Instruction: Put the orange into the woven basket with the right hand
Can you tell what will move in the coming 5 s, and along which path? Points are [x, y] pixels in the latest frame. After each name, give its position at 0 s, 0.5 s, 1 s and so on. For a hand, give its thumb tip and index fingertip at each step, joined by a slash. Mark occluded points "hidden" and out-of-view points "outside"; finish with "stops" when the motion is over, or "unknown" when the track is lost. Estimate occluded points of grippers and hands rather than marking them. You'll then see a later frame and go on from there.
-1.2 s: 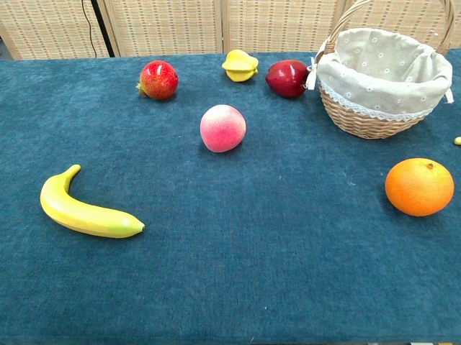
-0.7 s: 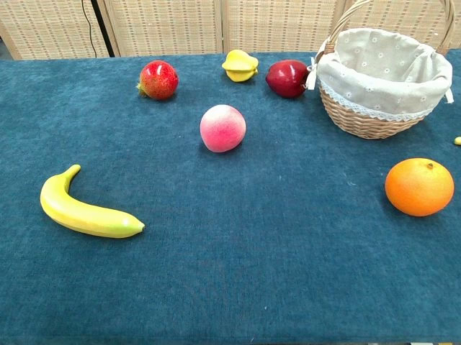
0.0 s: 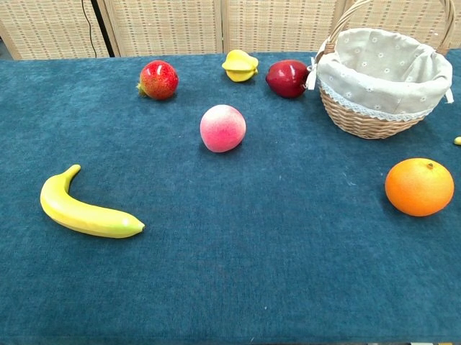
orange: [419, 187] [419, 187] [419, 187] [422, 184] [438, 148] [434, 79] [396, 43] [357, 34] [363, 35] [367, 77] [377, 82]
black and white robot hand: outside [452, 231]/[410, 144] [414, 224]/[367, 138] [408, 224]/[381, 176] [411, 186]/[398, 144] [401, 124]/[391, 76] [363, 86]/[356, 42] [329, 71]/[322, 33] [344, 60]/[337, 17] [371, 57]/[367, 3] [410, 37]/[408, 13]

